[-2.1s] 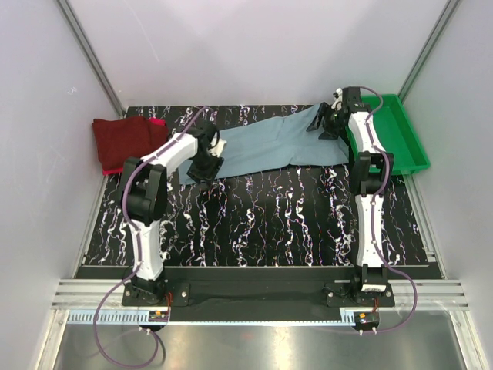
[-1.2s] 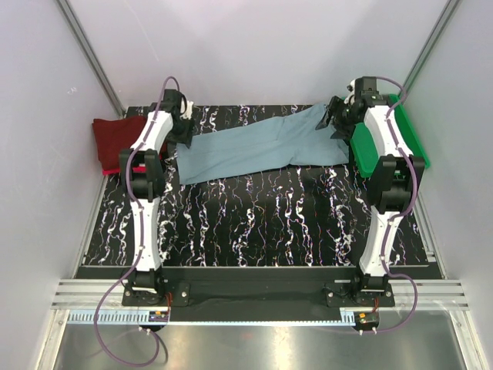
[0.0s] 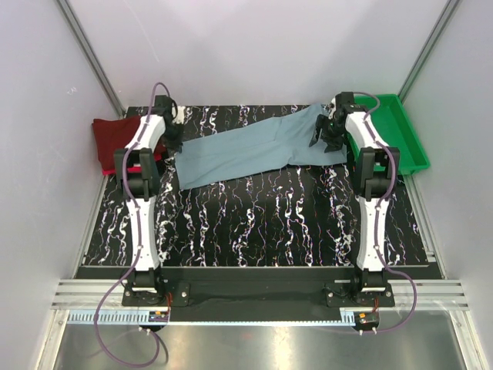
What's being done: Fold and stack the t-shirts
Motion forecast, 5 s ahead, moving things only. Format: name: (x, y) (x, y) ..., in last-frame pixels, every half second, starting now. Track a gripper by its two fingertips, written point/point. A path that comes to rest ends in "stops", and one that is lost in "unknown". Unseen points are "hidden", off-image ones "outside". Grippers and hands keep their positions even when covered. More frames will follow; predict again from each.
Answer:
blue-grey t-shirt: (264, 146) (263, 156) (263, 163) (263, 166) (262, 166) (264, 167) (265, 170) (261, 174) stops
robot's left gripper: (181, 151)/(181, 151) (192, 174)/(192, 174) (200, 191)/(200, 191) (203, 197)/(203, 197) (206, 195)/(206, 195) (208, 200)/(208, 200) (210, 224)/(210, 224) (200, 216)/(211, 219) (213, 185)/(220, 187) (222, 187)/(228, 187) (226, 188)/(232, 188)
robot's right gripper: (311, 146)/(324, 151) (308, 136)/(321, 141) (307, 129)/(321, 132) (313, 132)/(327, 138) (313, 150)/(327, 158) (322, 148)/(323, 148) (315, 135)/(315, 135) (298, 126)/(310, 129) (289, 137)/(301, 145) (263, 166)/(274, 177) (266, 179)/(278, 189)

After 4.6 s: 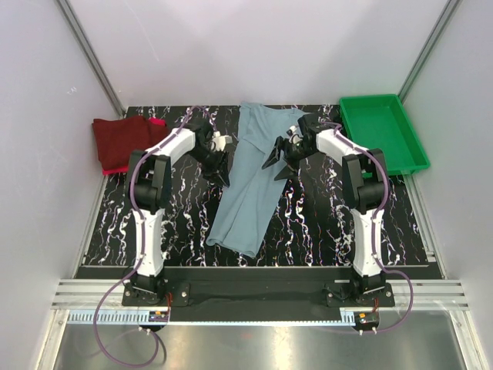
blue-grey t-shirt: (259, 176) (261, 177) (281, 178) (290, 178) (290, 178) (290, 178) (288, 178) (283, 179) stops
robot's left gripper: (223, 186)/(229, 186) (225, 188)/(232, 188) (225, 185)/(232, 185) (229, 182)/(236, 181) (239, 213)/(245, 210) (273, 214)/(280, 214) (273, 224)/(280, 223) (252, 225)/(259, 222) (239, 225)/(249, 222) (242, 232)/(253, 229) (249, 242)/(259, 239)
robot's right gripper: (263, 169)/(274, 179) (269, 178)/(281, 188) (301, 168)/(313, 178) (303, 174)/(316, 183) (309, 187)/(323, 198) (312, 206)/(325, 218) (319, 205)/(333, 217) (320, 210)/(334, 222) (319, 232)/(332, 242) (308, 233)/(319, 242) (308, 240)/(319, 248)

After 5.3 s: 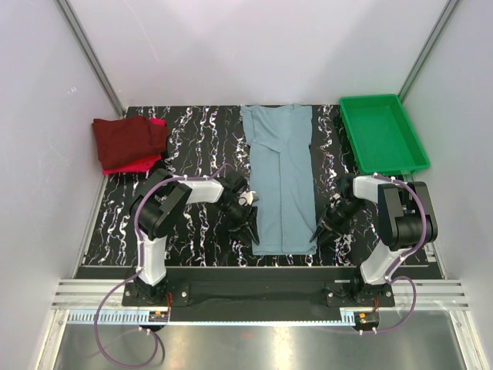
blue-grey t-shirt: (281, 179) (281, 177) (280, 172) (280, 160) (280, 153) (280, 148) stops
robot's left gripper: (253, 246)/(259, 243) (257, 244)/(257, 244) (259, 225)/(259, 225) (251, 198)/(251, 198) (257, 180)/(257, 180) (250, 152)/(250, 152) (245, 157)/(252, 157) (252, 141)/(258, 142) (267, 171)/(267, 171) (267, 174)/(267, 174) (267, 176)/(267, 176)
robot's right gripper: (311, 241)/(315, 245) (311, 242)/(311, 242) (311, 228)/(311, 228) (314, 196)/(314, 196) (311, 171)/(311, 171) (309, 153)/(309, 153) (301, 148)/(308, 153) (304, 128)/(314, 134) (291, 139)/(299, 145) (280, 154)/(288, 161) (275, 159)/(283, 166)

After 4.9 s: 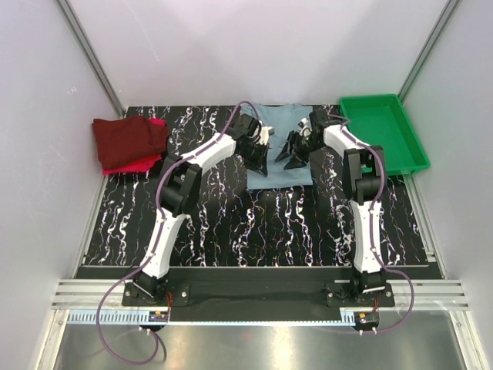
robot's left gripper: (267, 175)/(267, 175) (265, 180)/(265, 180) (265, 180)/(265, 180) (266, 180)/(266, 180) (265, 181)/(265, 181) (262, 186)/(262, 186) (252, 162)/(264, 166) (235, 177)/(249, 174) (243, 180)/(255, 174) (253, 182)/(260, 178) (252, 186)/(259, 183)
robot's right gripper: (276, 162)/(284, 168) (272, 135)/(279, 141) (273, 125)/(281, 130) (278, 145)/(285, 151) (272, 147)/(279, 153) (269, 122)/(275, 128) (302, 123)/(310, 130) (307, 164)/(316, 175) (302, 167)/(310, 178) (287, 168)/(296, 178) (290, 175)/(299, 185)

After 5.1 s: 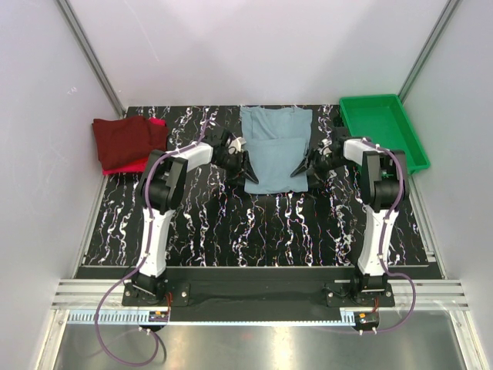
robot's left gripper: (252, 186)/(258, 183) (242, 183)/(252, 178) (244, 191)/(254, 186) (249, 192)/(249, 192) (249, 188)/(249, 188) (247, 170)/(247, 170) (246, 161)/(246, 161) (249, 149)/(249, 149) (243, 121)/(248, 121) (236, 128)/(250, 130) (229, 136)/(245, 134)
robot's right gripper: (292, 176)/(301, 186) (300, 185)/(309, 195) (301, 183)/(309, 192) (304, 187)/(304, 187) (306, 183)/(306, 183) (309, 184)/(309, 184) (308, 158)/(308, 158) (303, 141)/(303, 141) (300, 122)/(300, 122) (297, 118)/(306, 126) (297, 110)/(306, 117)

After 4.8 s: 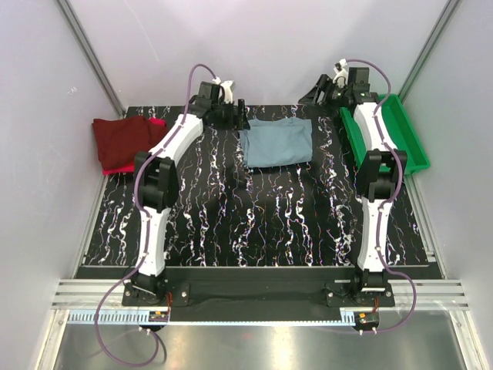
blue-grey t-shirt: (277, 143) (277, 143) (277, 143) (276, 143) (253, 142) (213, 136) (175, 131) (153, 129) (145, 126) (139, 127) (134, 132)
robot's left gripper: (232, 128)/(249, 128) (229, 144)/(245, 142) (240, 139)/(254, 136) (252, 141)/(257, 140) (246, 140)/(246, 140) (200, 114)/(200, 115) (164, 118)/(165, 118) (145, 110)/(146, 110) (130, 107)/(131, 107) (115, 103)/(116, 103) (112, 123)/(113, 123)
robot's right gripper: (299, 103)/(308, 110) (291, 121)/(300, 129) (286, 138)/(296, 145) (283, 139)/(292, 146) (285, 139)/(295, 146) (308, 133)/(319, 140) (306, 136)/(316, 144) (306, 137)/(316, 145) stops

